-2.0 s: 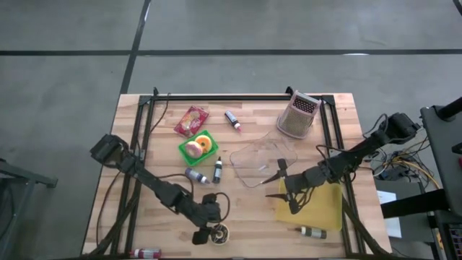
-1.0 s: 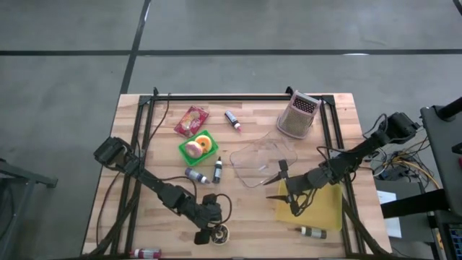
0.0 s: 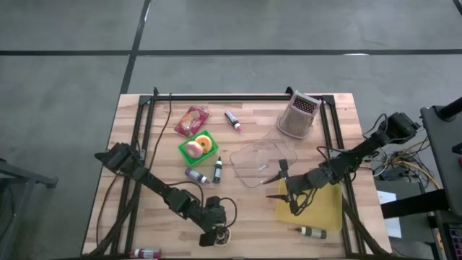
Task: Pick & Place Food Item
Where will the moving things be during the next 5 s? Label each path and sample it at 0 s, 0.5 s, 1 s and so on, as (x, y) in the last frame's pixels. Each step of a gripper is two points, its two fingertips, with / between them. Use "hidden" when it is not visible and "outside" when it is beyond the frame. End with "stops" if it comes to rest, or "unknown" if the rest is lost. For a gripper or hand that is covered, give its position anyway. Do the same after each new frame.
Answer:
chocolate-iced donut: (221, 235) (221, 235) (224, 237) (227, 232) (230, 219) (231, 206) (218, 185) (204, 163) (199, 156) (194, 150) (193, 149)
robot's left gripper: (223, 222)/(222, 235) (221, 229)/(221, 230) (223, 232)/(223, 233) (232, 234)/(232, 235) (228, 227)/(228, 227) (231, 199)/(231, 199) (221, 184)/(221, 184) (202, 159)/(202, 159) (195, 145)/(195, 146) (191, 145)/(192, 145) (190, 144)/(193, 147)

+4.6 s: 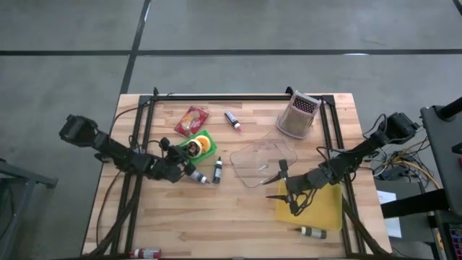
chocolate-iced donut: (193, 149) (193, 149) (193, 150) (194, 150) (195, 149) (195, 148) (195, 148) (195, 149) (196, 149) (194, 151) (186, 156)
robot's left gripper: (191, 145)/(192, 145) (190, 144)/(194, 148) (190, 141)/(197, 150) (189, 142)/(196, 151) (185, 137)/(191, 146) (185, 133)/(191, 142) (187, 136)/(192, 146) (191, 137)/(196, 147) (191, 136)/(195, 146) (190, 133)/(195, 143) (189, 129)/(194, 140)

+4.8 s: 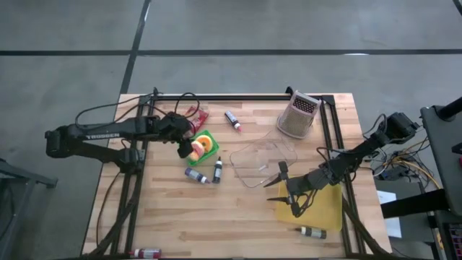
chocolate-iced donut: (192, 153) (177, 161) (161, 168) (154, 173) (152, 176) (151, 179) stops
robot's left gripper: (189, 130)/(194, 140) (188, 129)/(194, 139) (177, 135)/(183, 145) (174, 138)/(179, 149) (162, 152)/(167, 161) (157, 168)/(163, 178) (157, 171)/(164, 180) (153, 176)/(160, 185) (150, 175)/(158, 184) (151, 179)/(159, 187) (155, 183)/(158, 186)

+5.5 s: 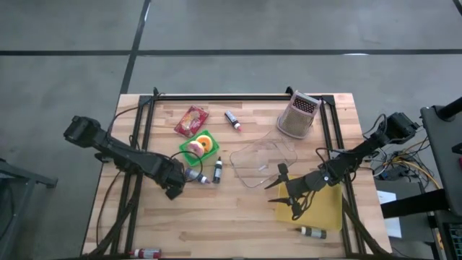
robot's left gripper: (167, 180)/(167, 180) (177, 163)/(177, 163) (193, 151)/(193, 151) (196, 159)/(197, 160) (197, 159)/(197, 160) (196, 155)/(198, 166) (196, 156)/(199, 169) (196, 156)/(198, 169) (196, 154)/(198, 168) (196, 143)/(199, 157) (203, 147)/(205, 163)

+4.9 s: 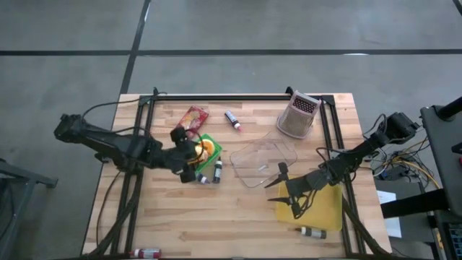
robot's left gripper: (201, 144)/(204, 159) (201, 151)/(203, 167) (192, 146)/(195, 162) (194, 155)/(194, 170) (194, 161)/(192, 176) (188, 152)/(187, 168) (183, 145)/(185, 159) (179, 138)/(184, 152) (179, 139)/(184, 152) (181, 142)/(184, 156) (183, 162)/(179, 177)
robot's right gripper: (267, 200)/(264, 188) (267, 199)/(264, 187) (270, 182)/(268, 170) (267, 182)/(266, 170) (274, 188)/(271, 176) (293, 179)/(289, 168) (295, 178)/(291, 166) (292, 177)/(289, 165) (292, 177)/(289, 165) (292, 177)/(289, 165) (294, 181)/(290, 170)

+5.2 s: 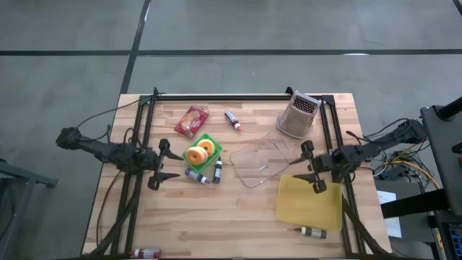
robot's left gripper: (184, 160)/(181, 175) (186, 152)/(184, 165) stops
robot's right gripper: (292, 176)/(289, 164) (287, 166)/(284, 155) (283, 179)/(279, 169) (280, 199)/(276, 189) (280, 215)/(278, 204) (288, 235)/(288, 224) (299, 257)/(301, 245) (308, 256)/(312, 245) (313, 244)/(317, 233) (311, 241)/(315, 230) (309, 241)/(311, 234)

